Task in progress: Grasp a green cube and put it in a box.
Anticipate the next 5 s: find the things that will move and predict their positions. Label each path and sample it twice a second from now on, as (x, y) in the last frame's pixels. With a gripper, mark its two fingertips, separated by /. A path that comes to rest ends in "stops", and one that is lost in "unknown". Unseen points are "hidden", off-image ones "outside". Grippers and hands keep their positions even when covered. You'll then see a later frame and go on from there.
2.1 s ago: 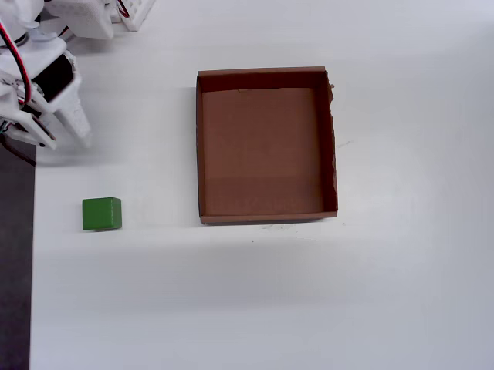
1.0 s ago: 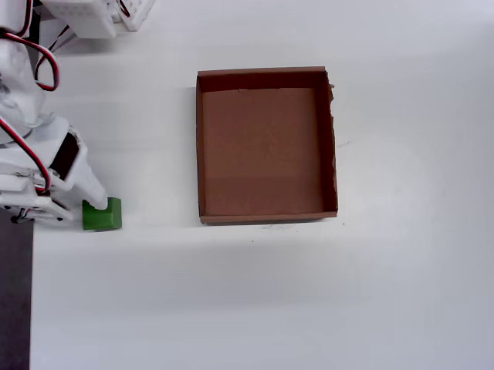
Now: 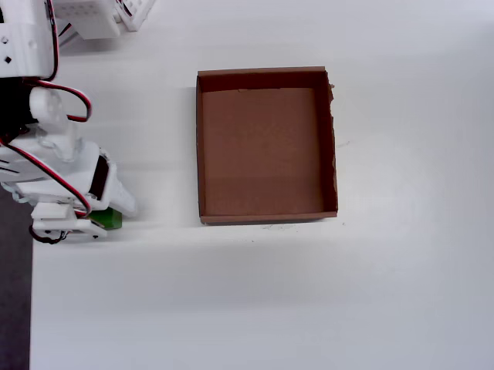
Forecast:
green cube: (102, 214) (102, 214) (102, 214) (104, 214) (107, 215) (110, 213) (132, 203) (208, 167) hidden hidden hidden
white robot gripper: (135, 214)/(85, 214) (124, 207)/(75, 209) (120, 216)/(71, 216) (123, 220)/(79, 217) (125, 224)/(88, 218) (127, 224)/(92, 217) (149, 214)/(114, 208) (238, 169)/(201, 167) (278, 139)/(242, 142) (276, 150)/(242, 153) (278, 149)/(229, 154)

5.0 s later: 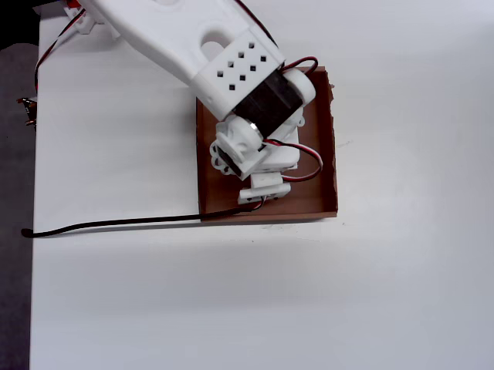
white robot gripper: (278, 149)/(229, 154) (178, 150)/(138, 155) (117, 147)/(85, 151) (112, 138)/(90, 139) (107, 129)/(95, 127) (105, 125)/(97, 122) stops

